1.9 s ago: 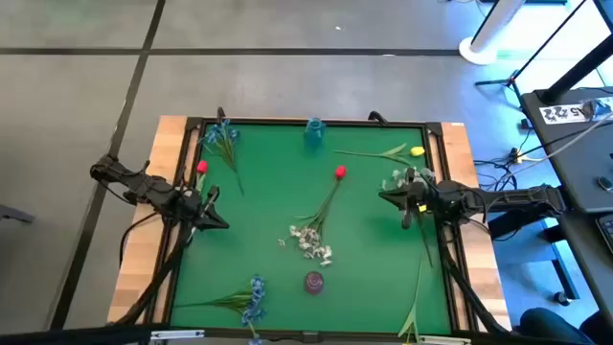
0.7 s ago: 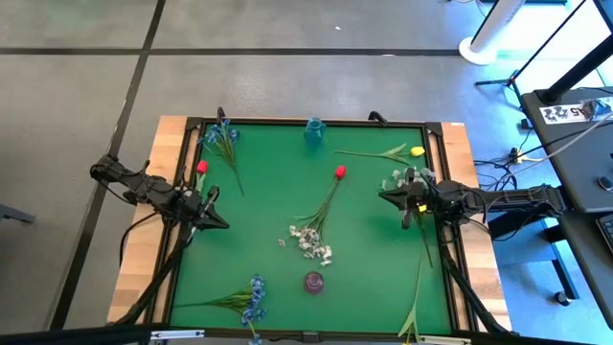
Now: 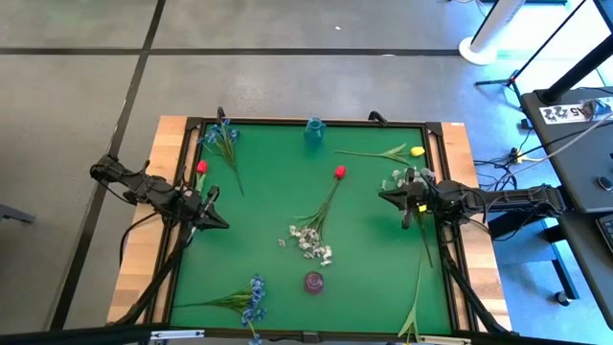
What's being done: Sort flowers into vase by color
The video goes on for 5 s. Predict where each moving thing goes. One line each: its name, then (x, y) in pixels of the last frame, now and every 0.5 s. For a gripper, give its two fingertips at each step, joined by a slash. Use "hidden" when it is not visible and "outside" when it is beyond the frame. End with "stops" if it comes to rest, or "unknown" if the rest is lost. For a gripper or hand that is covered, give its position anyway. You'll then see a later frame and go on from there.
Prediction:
white flower bunch: (414, 199) (414, 199) (414, 199) (414, 199) (414, 199) (414, 199) (414, 199) (387, 155) (360, 111) (338, 80) (333, 82)
robot's right gripper: (378, 196)/(379, 195) (379, 194)/(379, 194) (380, 188)/(381, 187) (370, 187)/(370, 187) (370, 194)/(370, 194) (398, 209)/(409, 206) (404, 200)/(418, 200) (399, 192)/(401, 192) (345, 134)/(346, 134) (331, 87)/(331, 87) (326, 88)/(326, 88)

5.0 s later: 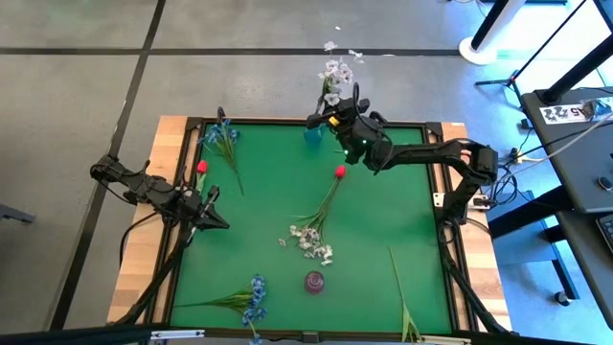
white flower bunch: (333, 82) (335, 82) (329, 90) (313, 93) (306, 88) stops
pinkish white flower bunch: (313, 230) (313, 230) (313, 230) (313, 230) (313, 230) (312, 229) (301, 222) (275, 185) (286, 126) (313, 110) (328, 100)
robot's right gripper: (326, 88)/(326, 88) (329, 83)/(331, 82) (320, 98)/(323, 97) (320, 133)/(331, 125) (320, 223)/(319, 210) (315, 231)/(312, 219) (307, 226)/(307, 225) (279, 179)/(279, 178) (296, 113)/(297, 113) (325, 99)/(325, 99) (328, 95)/(328, 95)

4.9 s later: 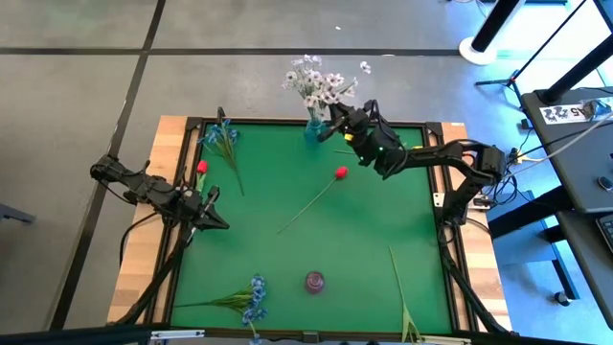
pinkish white flower bunch: (329, 99) (325, 106) (325, 112) stops
robot's right gripper: (328, 96)/(328, 96) (324, 103)/(324, 103) (323, 120)/(333, 115) (359, 142)/(374, 140) (380, 156)/(392, 162) (389, 150)/(398, 158) (393, 156)/(394, 157) (395, 148)/(396, 149) (396, 153)/(405, 164) (398, 147)/(405, 156) (398, 146)/(405, 154)

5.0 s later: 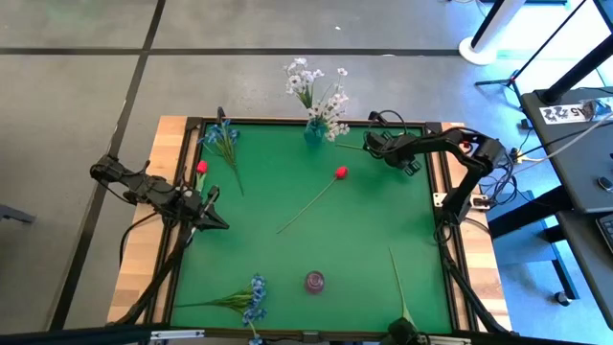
yellow tulip: (388, 150) (398, 166) (377, 196) (367, 206) (341, 190) (314, 158) (299, 133) (298, 113) (300, 111) (300, 114) (300, 117)
red tulip: (319, 196) (319, 219) (320, 229) stops
robot's right gripper: (398, 146)/(405, 154) (404, 153)/(406, 153) (369, 194)/(371, 192) (357, 193)/(364, 188) (333, 184)/(333, 184) (297, 137)/(297, 136) (283, 112)/(283, 111) (288, 93)/(288, 93) (289, 94)/(289, 93) (297, 105)/(303, 101) (295, 138)/(306, 124)

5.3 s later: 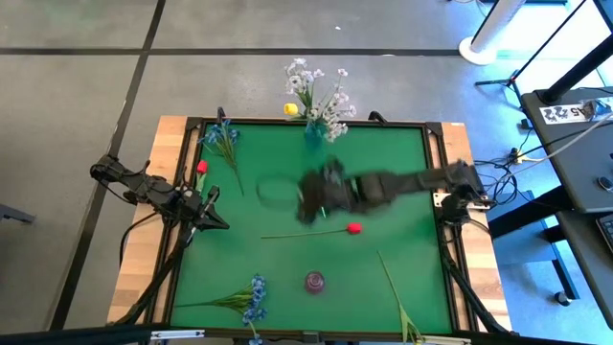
yellow tulip: (402, 311) (402, 311) (402, 311) (402, 311) (391, 296) (346, 237) (316, 190) (310, 191) (310, 196) (311, 186) (302, 159)
robot's right gripper: (297, 199)/(307, 182) (373, 327)/(391, 320) (396, 335)/(409, 329) (405, 330)/(414, 322) (405, 310)/(405, 309) (354, 210)/(354, 210) (319, 167)/(318, 167) (316, 187)/(308, 184) (309, 185)/(319, 182) (309, 186)/(316, 186) (277, 170)/(278, 169)

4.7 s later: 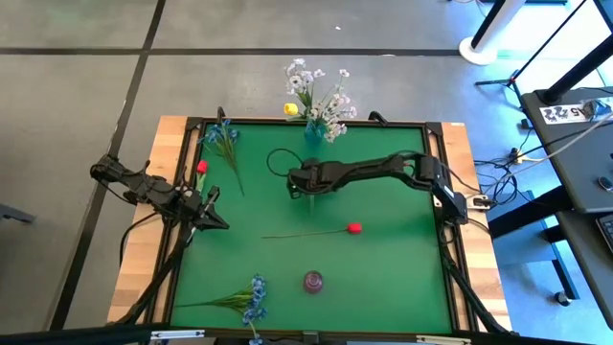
yellow tulip: (311, 178) (295, 146) (279, 114) (290, 113) (290, 105) (296, 106) (303, 106) (308, 108) (311, 118) (313, 129) (310, 131)
robot's right gripper: (309, 185)/(311, 184) (273, 136)/(274, 136) (268, 98)/(268, 98) (283, 97)/(283, 97) (284, 91)/(285, 91) (300, 89)/(300, 88) (307, 91)/(308, 90) (305, 95)/(305, 94) (308, 107)/(312, 106) (306, 118)/(320, 114) (293, 177)/(309, 171)

